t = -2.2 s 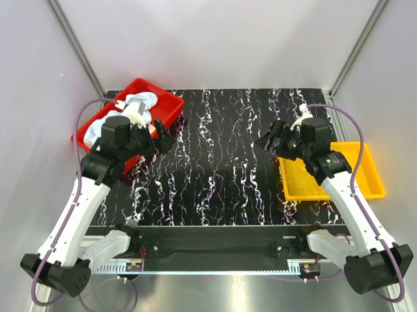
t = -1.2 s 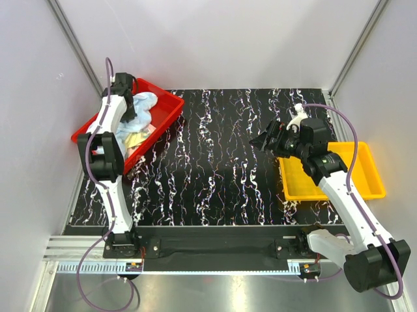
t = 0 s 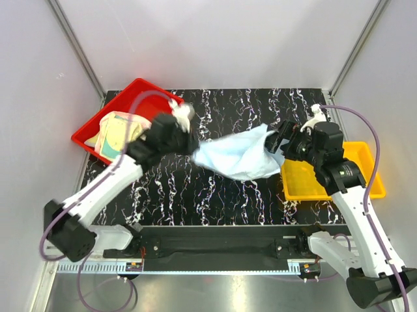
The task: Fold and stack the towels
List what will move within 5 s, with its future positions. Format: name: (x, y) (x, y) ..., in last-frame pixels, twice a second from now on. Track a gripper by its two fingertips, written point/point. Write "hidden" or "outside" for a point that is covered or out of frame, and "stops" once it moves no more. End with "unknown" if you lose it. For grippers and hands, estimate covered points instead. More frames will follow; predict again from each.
light blue towel: (239, 155) (232, 162) (225, 168) (218, 175) (213, 167) (207, 158) (206, 168) (202, 177) stops
robot's left gripper: (198, 146)/(198, 146) (179, 179)/(179, 179) (181, 179)/(181, 179) (181, 180)/(181, 180) (182, 180)/(182, 180) (162, 131)/(162, 131) (188, 205)/(190, 205) (182, 140)/(192, 139) (181, 153)/(190, 152) (188, 151)/(195, 150) (194, 151)/(194, 151)
robot's right gripper: (262, 141)/(280, 146) (254, 148)/(268, 153) (247, 139)/(254, 141) (249, 136)/(257, 138) (249, 132)/(251, 132) (239, 93)/(239, 93) (255, 151)/(255, 151) stops

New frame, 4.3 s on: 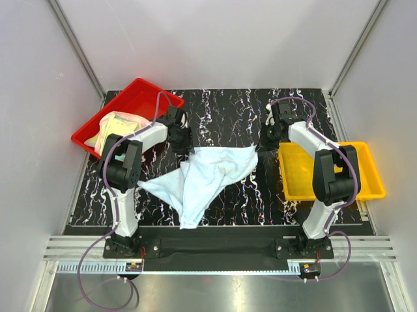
light blue towel: (201, 179) (201, 179) (206, 162) (215, 123) (227, 118) (234, 134) (234, 134) (235, 105) (228, 105) (226, 128) (228, 142)
robot's left gripper: (186, 153)/(194, 152) (190, 151)/(194, 150) (198, 142)/(198, 142) (185, 80)/(185, 80) (171, 84)/(171, 84) (167, 71)/(167, 71) (188, 48)/(188, 48) (193, 48)/(193, 48) (192, 66)/(192, 66) (155, 87)/(155, 87) (181, 60)/(181, 60)
robot's right gripper: (256, 150)/(256, 150) (256, 150)/(256, 150) (257, 143)/(257, 143) (264, 76)/(264, 76) (294, 100)/(294, 100) (308, 87)/(308, 87) (280, 59)/(280, 59) (274, 56)/(274, 56) (271, 69)/(271, 69) (307, 112)/(307, 112) (291, 72)/(291, 72)

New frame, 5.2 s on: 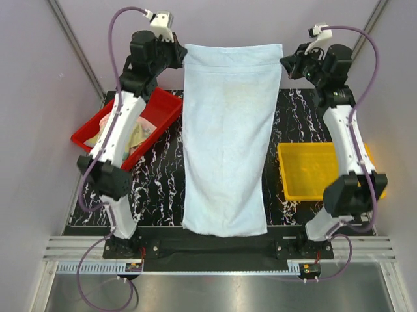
light blue towel: (228, 138) (232, 138) (232, 151) (231, 159) (232, 161) (233, 164) stops
robot's left gripper: (186, 49)/(186, 49) (198, 70)/(198, 70) (196, 100)/(196, 100) (194, 117)/(194, 117) (199, 136)/(199, 136) (196, 161)/(197, 162) (194, 164)/(200, 165) (196, 161)/(202, 161) (187, 175)/(193, 175) (188, 173)/(194, 173) (185, 176)/(188, 176)
robot's right gripper: (282, 59)/(282, 59) (268, 75)/(268, 75) (270, 104)/(270, 104) (268, 123)/(268, 123) (274, 143)/(274, 143) (269, 174)/(269, 174) (266, 175)/(270, 177) (255, 164)/(260, 165) (254, 183)/(260, 184) (257, 179)/(263, 181) (248, 175)/(254, 177)

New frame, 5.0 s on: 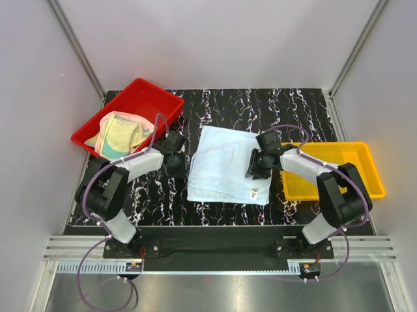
robot's left gripper: (183, 176)/(186, 176) (182, 170)/(187, 170) (188, 182)/(192, 182) (191, 182)/(191, 182) (191, 182)/(191, 182) (190, 182)/(190, 182) (191, 176)/(191, 176) (195, 162)/(195, 162) (187, 179)/(187, 179) stops
robot's right gripper: (247, 176)/(252, 178) (249, 173)/(255, 174) (263, 190)/(269, 193) (264, 197)/(270, 199) (263, 197)/(267, 200) (262, 197)/(265, 199) (264, 196)/(264, 196) (262, 178)/(262, 178) (261, 183)/(261, 183) stops

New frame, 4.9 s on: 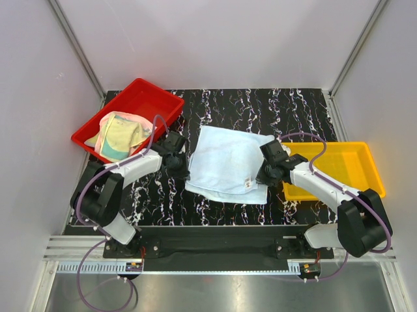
light blue towel: (230, 166) (230, 166) (231, 164) (231, 163) (232, 162) (234, 152) (230, 138) (227, 133) (227, 144) (227, 153) (227, 159)
robot's left gripper: (186, 178)/(189, 178) (191, 174)/(191, 174) (196, 168)/(196, 168) (198, 163)/(198, 163) (194, 147)/(194, 147) (196, 104)/(196, 104) (186, 72)/(186, 72) (180, 66)/(180, 66) (183, 93)/(183, 93) (186, 127)/(186, 127) (185, 153)/(185, 153)
robot's right gripper: (258, 182)/(258, 182) (259, 180)/(259, 180) (262, 175)/(262, 175) (260, 169)/(260, 169) (260, 151)/(260, 151) (277, 113)/(277, 113) (262, 80)/(262, 80) (258, 64)/(258, 64) (260, 90)/(260, 90) (266, 123)/(266, 123) (268, 149)/(268, 149)

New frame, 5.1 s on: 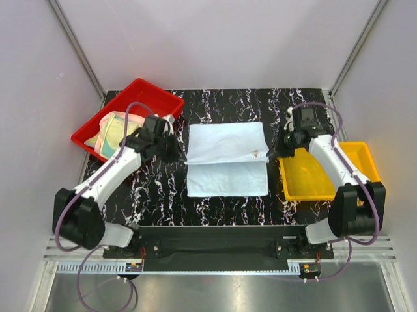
light blue towel: (227, 160) (227, 166) (227, 166) (227, 169) (227, 170) (227, 170) (226, 171) stops
robot's left gripper: (186, 159)/(186, 159) (188, 187)/(188, 187) (190, 187)/(190, 187) (190, 199)/(190, 199) (186, 200)/(192, 199) (189, 200)/(189, 200) (185, 200)/(185, 200) (176, 165)/(186, 163) (174, 149)/(182, 148) (174, 201)/(184, 199) (179, 199)/(188, 196)
robot's right gripper: (268, 155)/(268, 155) (267, 181)/(267, 181) (269, 176)/(269, 176) (268, 188)/(269, 188) (265, 189)/(270, 191) (267, 193)/(272, 194) (266, 197)/(271, 198) (256, 168)/(267, 170) (253, 148)/(262, 149) (261, 186)/(269, 189) (261, 197)/(268, 201)

